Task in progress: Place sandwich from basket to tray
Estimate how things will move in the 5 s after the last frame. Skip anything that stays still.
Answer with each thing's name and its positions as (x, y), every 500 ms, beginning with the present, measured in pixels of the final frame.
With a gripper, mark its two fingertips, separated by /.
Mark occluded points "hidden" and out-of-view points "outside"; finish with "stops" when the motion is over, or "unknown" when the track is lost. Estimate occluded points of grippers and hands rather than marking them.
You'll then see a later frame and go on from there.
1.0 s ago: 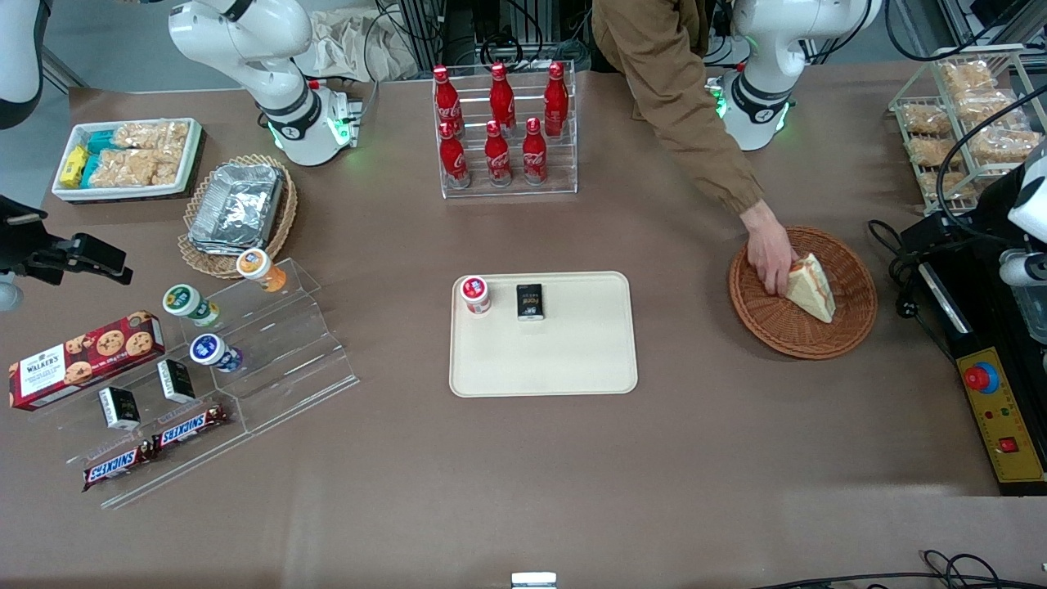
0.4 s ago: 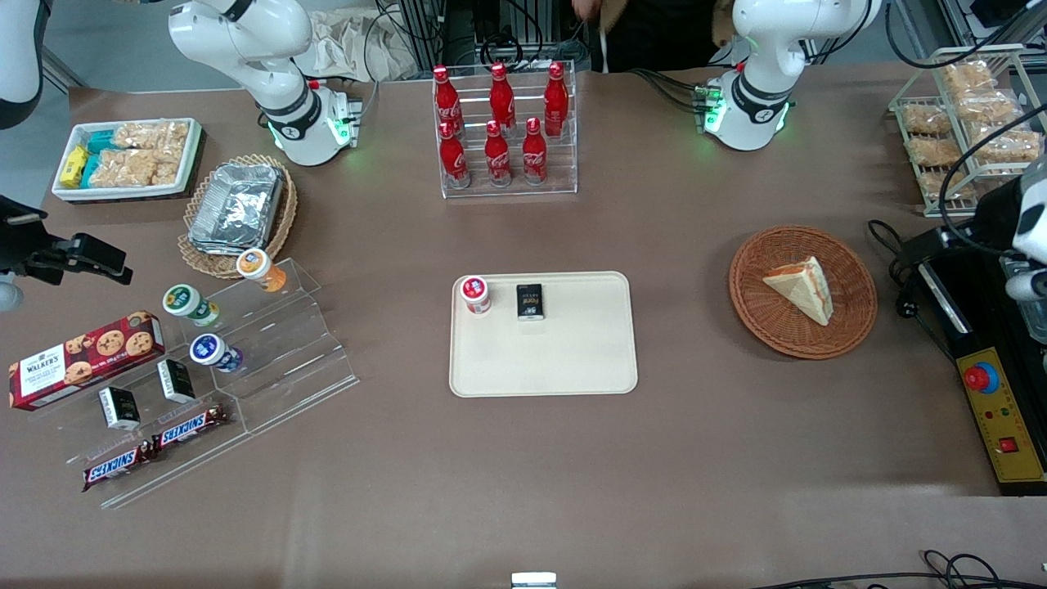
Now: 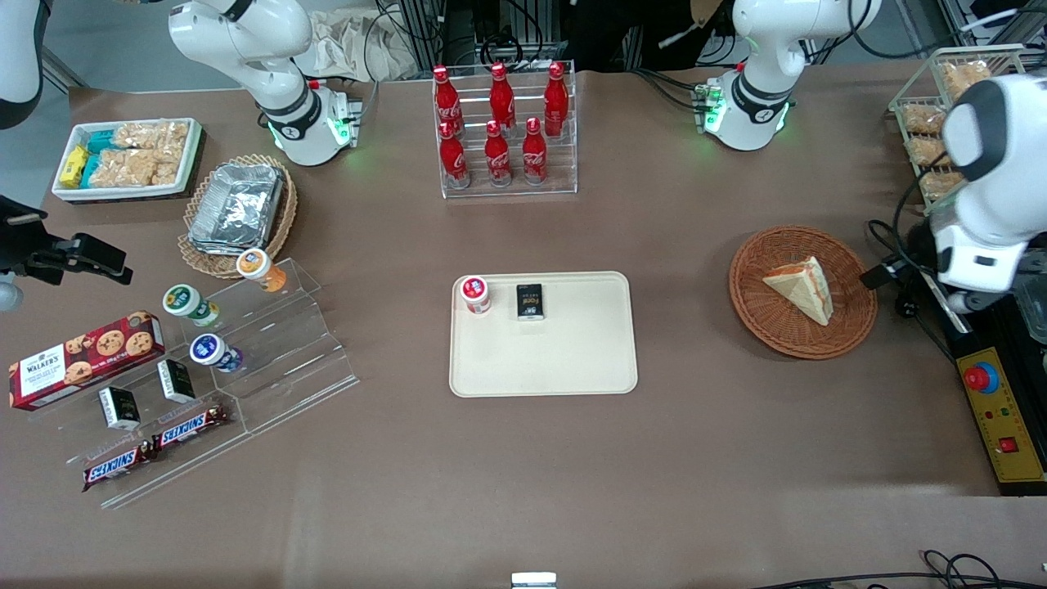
triangular sandwich: (803, 288) (803, 288) (803, 288) (803, 288) (803, 288) (797, 280) (748, 272) (657, 321) (633, 335) (612, 347) (612, 345)
gripper: (866, 283)/(909, 256) (850, 287)/(877, 257) (827, 295)/(847, 264) (800, 294)/(818, 264) (799, 286)/(807, 274) (793, 274)/(801, 267) (740, 260)/(752, 254) (648, 297)/(661, 294) (614, 324)/(626, 323) (601, 333)/(624, 333) (590, 342)/(634, 339)

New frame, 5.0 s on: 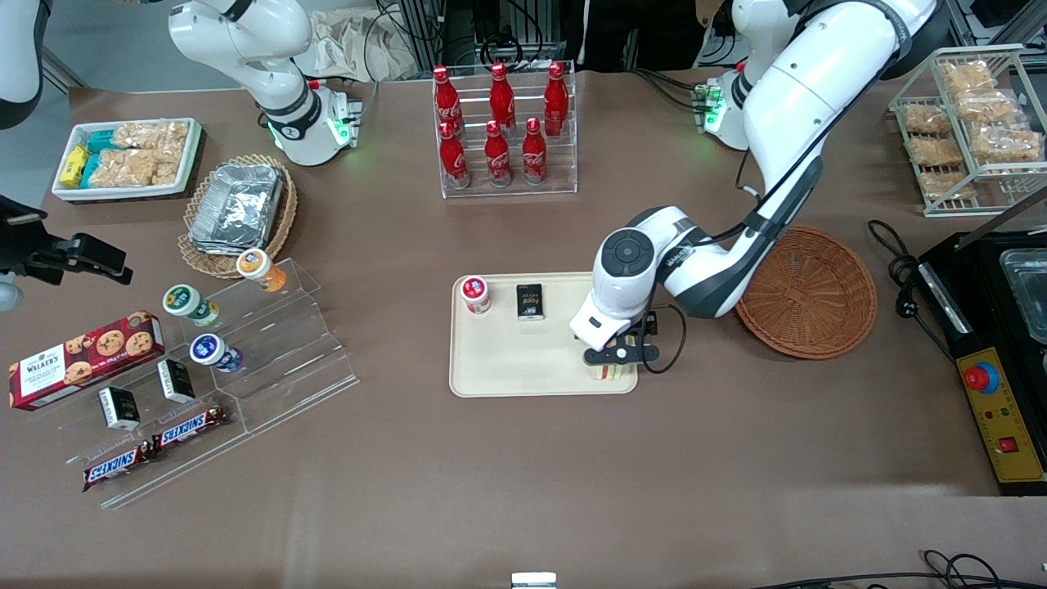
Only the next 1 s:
gripper: (590, 340)/(634, 338) (636, 346)/(685, 330) (745, 284)/(801, 264)

